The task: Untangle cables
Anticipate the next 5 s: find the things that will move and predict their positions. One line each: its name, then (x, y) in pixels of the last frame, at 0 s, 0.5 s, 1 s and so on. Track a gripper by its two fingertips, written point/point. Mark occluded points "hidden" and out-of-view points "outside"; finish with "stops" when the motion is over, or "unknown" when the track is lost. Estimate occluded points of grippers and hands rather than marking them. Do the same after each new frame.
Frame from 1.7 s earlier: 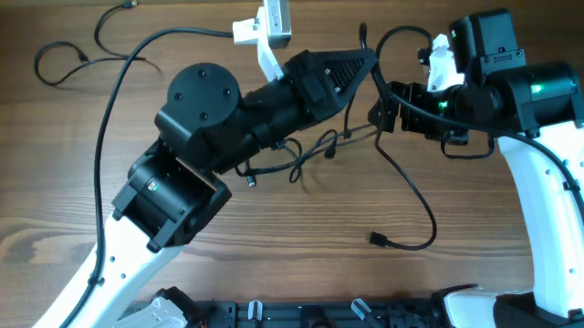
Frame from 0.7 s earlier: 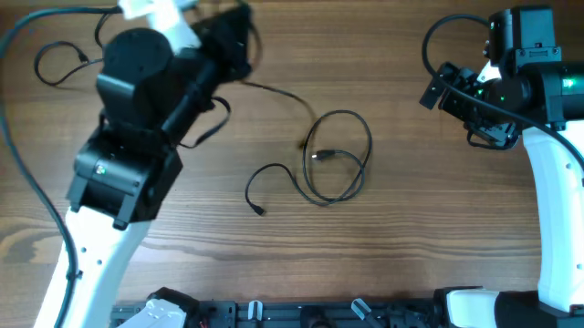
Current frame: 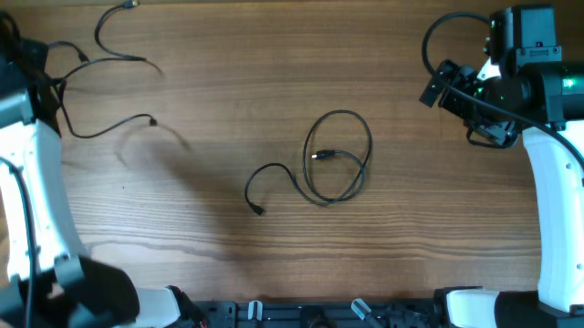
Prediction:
black cable with small plugs: (78, 109) (82, 122) (75, 132) (67, 135) (49, 150) (49, 153) (52, 153) (53, 153) (58, 129) (65, 108) (73, 103)
robot's left gripper: (10, 55)/(10, 54) (48, 77)/(48, 77) (20, 84)/(20, 82) (9, 134)/(4, 90) outside/(4, 135) (60, 201)/(77, 159) (51, 187)/(82, 148) (79, 187)/(125, 170) (103, 165)/(103, 165) (89, 70)/(89, 70) (76, 69)/(109, 49)

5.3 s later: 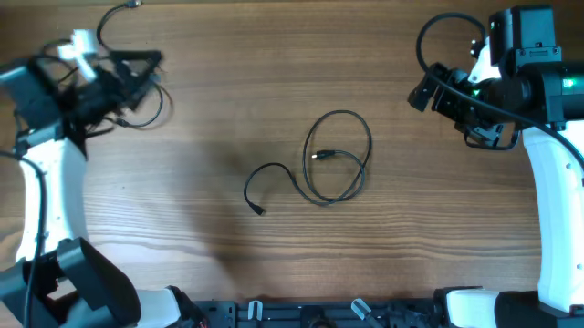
black cable with large USB plug: (319, 169) (319, 169) (319, 169) (319, 169) (322, 166) (325, 137) (310, 115) (308, 108) (297, 113) (299, 109) (299, 116)
robot's left gripper: (156, 74)/(160, 55) (256, 162)/(297, 154) (233, 145)/(282, 141) (249, 162)/(283, 165) (267, 169)/(272, 170) (302, 92)/(302, 92) (269, 56)/(269, 56) (273, 40)/(273, 40) (245, 35)/(245, 34) (176, 126)/(212, 83) (231, 101)/(284, 94)
robot's right gripper: (411, 98)/(457, 124) (409, 90)/(454, 116) (397, 108)/(445, 128) (394, 118)/(443, 136) (394, 121)/(443, 139) (390, 126)/(437, 144) (349, 136)/(379, 125) (311, 114)/(331, 86) (323, 91)/(323, 91) (329, 72)/(329, 73) (316, 58)/(316, 59)

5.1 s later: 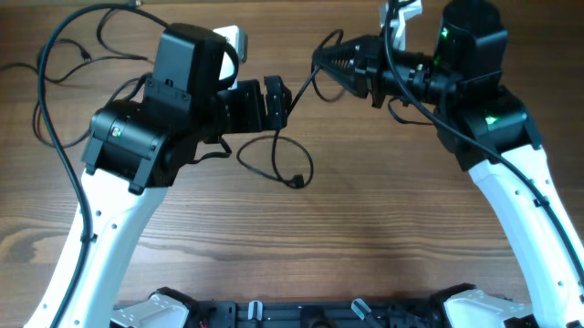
black cable with large USB plug: (298, 118) (308, 110) (317, 102) (320, 101) (325, 112) (325, 119) (323, 124) (324, 123) (328, 115) (250, 106) (125, 159)
robot's left gripper: (236, 100)/(289, 97) (216, 137)/(266, 115) (228, 160)/(248, 150) (237, 125)/(279, 111) (266, 74)/(313, 81) (264, 63)/(305, 62) (302, 91)/(322, 105) (291, 94)/(303, 101) (297, 99)/(297, 99) (221, 73)/(221, 73) (45, 115)/(45, 114)
robot's right gripper: (316, 56)/(316, 57) (335, 22)/(335, 23) (348, 13)/(348, 13) (363, 28)/(363, 28) (363, 41)/(363, 42) (370, 51)/(370, 51) (359, 54)/(359, 55) (361, 52)/(361, 53) (365, 48)/(365, 50) (375, 59)/(392, 95) (375, 62)/(395, 98)

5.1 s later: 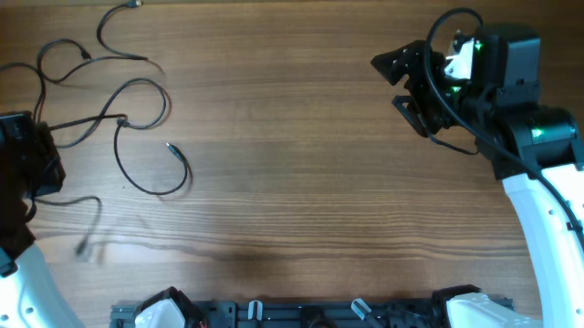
black cable with large USB plug: (99, 173) (89, 175) (93, 178) (57, 202) (55, 194) (53, 187) (53, 187) (52, 194) (51, 203) (51, 206) (56, 200)
robot's left gripper: (43, 127)/(43, 126) (21, 160)/(21, 160) (26, 150)/(25, 150) outside outside (44, 134)/(60, 94) (50, 151)/(63, 129) (63, 150)/(63, 150) (54, 178)/(56, 176) (73, 186)/(76, 182) (78, 170)/(90, 152)
robot's right gripper: (375, 62)/(395, 99) (382, 65)/(403, 97) (387, 77)/(405, 103) (389, 77)/(407, 102) (390, 74)/(407, 100) (390, 75)/(407, 102) stops

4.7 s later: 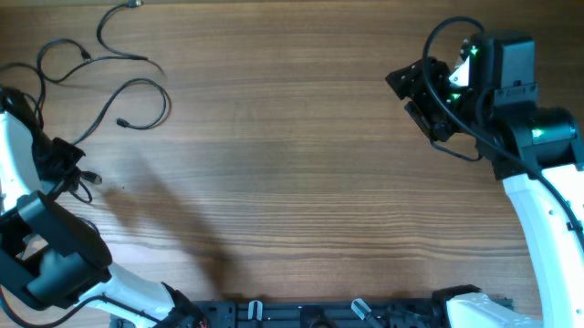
black cable with large USB plug: (51, 206) (59, 195) (62, 191) (63, 194) (62, 207) stops
robot's left gripper: (75, 189)/(75, 189) (87, 161)/(97, 144) (113, 148)/(116, 144) (126, 163)/(126, 163) (104, 215)/(104, 215) (98, 142)/(98, 142) (207, 132)/(251, 118) stops
robot's right gripper: (390, 78)/(408, 104) (390, 78)/(408, 104) (390, 78)/(408, 104) (390, 79)/(408, 105) (389, 84)/(407, 109) (387, 81)/(408, 111) (386, 102)/(422, 128) (452, 191)/(501, 215) (457, 190)/(501, 223) (444, 153)/(494, 165) (410, 168)/(457, 158)

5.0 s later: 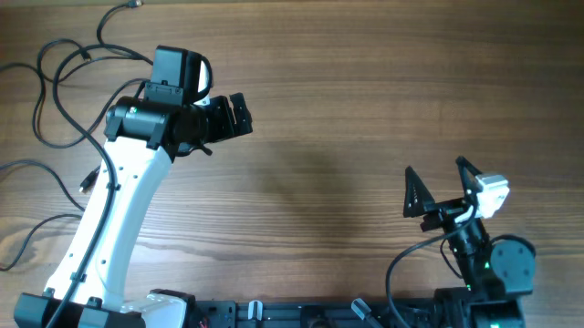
robot's left gripper: (204, 131)/(248, 118) (204, 131)/(248, 118) (204, 131)/(248, 118) (204, 131)/(248, 118) (204, 131)/(248, 118) (204, 131)/(248, 118) (204, 131)/(248, 118) (183, 183)/(227, 168) (178, 184)/(222, 183) (174, 173)/(220, 181) (168, 167)/(215, 174)
robot's right gripper: (410, 168)/(457, 158) (433, 160)/(488, 154) (417, 169)/(467, 164) (420, 169)/(472, 164) stops

